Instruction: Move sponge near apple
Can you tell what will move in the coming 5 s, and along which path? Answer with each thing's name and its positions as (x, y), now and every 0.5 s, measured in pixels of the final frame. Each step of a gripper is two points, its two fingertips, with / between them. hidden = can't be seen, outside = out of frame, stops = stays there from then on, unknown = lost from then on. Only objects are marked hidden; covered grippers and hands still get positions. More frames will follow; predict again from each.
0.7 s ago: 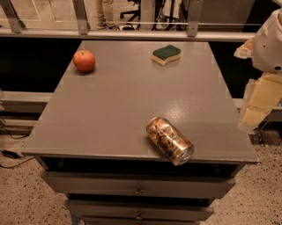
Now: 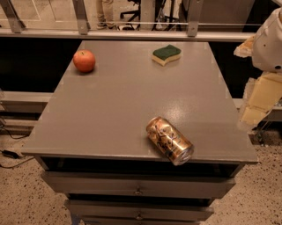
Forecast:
robot gripper with cream fingers: (243, 127)/(235, 53) (205, 100)/(208, 34) (167, 73)/(181, 15) (162, 75)/(177, 19) (156, 79)/(175, 29) (140, 80)/(168, 45) (136, 69)/(168, 45) (142, 65)/(172, 44) (148, 61)/(175, 43) (153, 58)/(176, 44) (154, 59)/(173, 47)

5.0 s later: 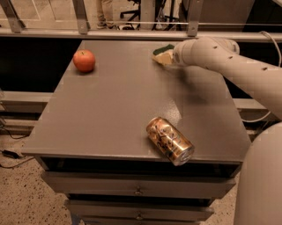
green and yellow sponge: (167, 54) (165, 53) (163, 51) (143, 46) (123, 40) (114, 47) (109, 54) (108, 57) (107, 60) (106, 63) (106, 65)
robot gripper with cream fingers: (154, 59)/(173, 47) (154, 58)/(170, 45) (154, 56)/(168, 44) (136, 52)/(150, 38) (118, 47)/(131, 32) (110, 55)/(123, 37) (106, 60)/(118, 42) (105, 63)/(116, 45) (104, 66)/(115, 47) (103, 69)/(114, 50) (104, 73)/(121, 47)

